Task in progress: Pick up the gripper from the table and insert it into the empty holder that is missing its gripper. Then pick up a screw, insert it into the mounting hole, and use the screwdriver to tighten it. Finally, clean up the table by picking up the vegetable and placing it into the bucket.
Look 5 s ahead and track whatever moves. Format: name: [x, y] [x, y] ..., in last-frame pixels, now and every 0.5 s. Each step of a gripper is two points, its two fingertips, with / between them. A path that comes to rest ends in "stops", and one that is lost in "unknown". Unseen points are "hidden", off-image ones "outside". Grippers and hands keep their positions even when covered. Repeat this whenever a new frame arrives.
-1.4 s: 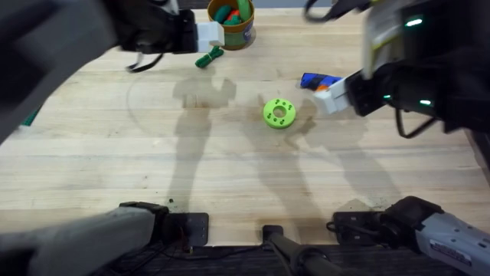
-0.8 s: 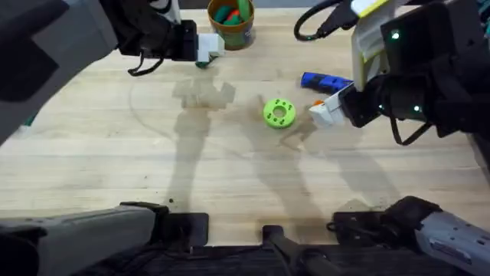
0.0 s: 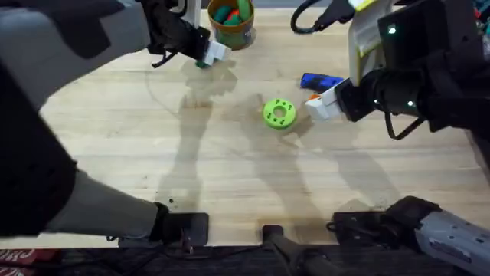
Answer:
green rope bundle: [209, 57] [209, 57] [209, 57] [205, 50] [201, 43] hidden hidden hidden hidden [238, 15] [238, 15]
left gripper: [193, 41]/[223, 59] [197, 47]/[222, 62] [204, 53]/[216, 61] [202, 48]/[207, 53] [197, 26]/[203, 31] [207, 6]/[213, 10] [223, 10]/[234, 15] [219, 6]/[242, 15] [204, 2]/[241, 14] [150, 43]/[207, 67] [125, 68]/[191, 91]
right gripper: [312, 97]/[358, 72] [311, 95]/[357, 70] [310, 94]/[357, 70] [310, 94]/[357, 70] [311, 94]/[357, 70] [311, 94]/[357, 70] [311, 94]/[357, 70] [311, 93]/[357, 69] [317, 82]/[364, 57] [351, 61]/[410, 38] [354, 65]/[413, 43]

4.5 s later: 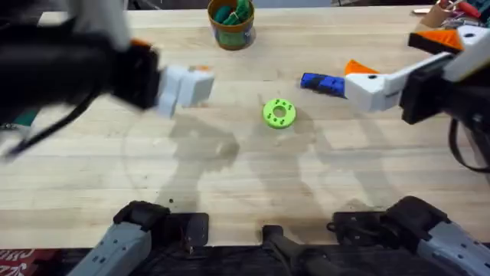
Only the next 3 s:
left gripper: [150, 43]/[207, 67] [125, 68]/[191, 91] [125, 68]/[191, 91] [126, 69]/[191, 91] [130, 70]/[191, 89] [133, 71]/[190, 85] [135, 72]/[188, 82]
right gripper: [351, 61]/[410, 38] [354, 65]/[413, 43] [354, 66]/[412, 44] [354, 67]/[411, 46] [355, 72]/[410, 53] [357, 77]/[409, 62] [359, 81]/[409, 70]

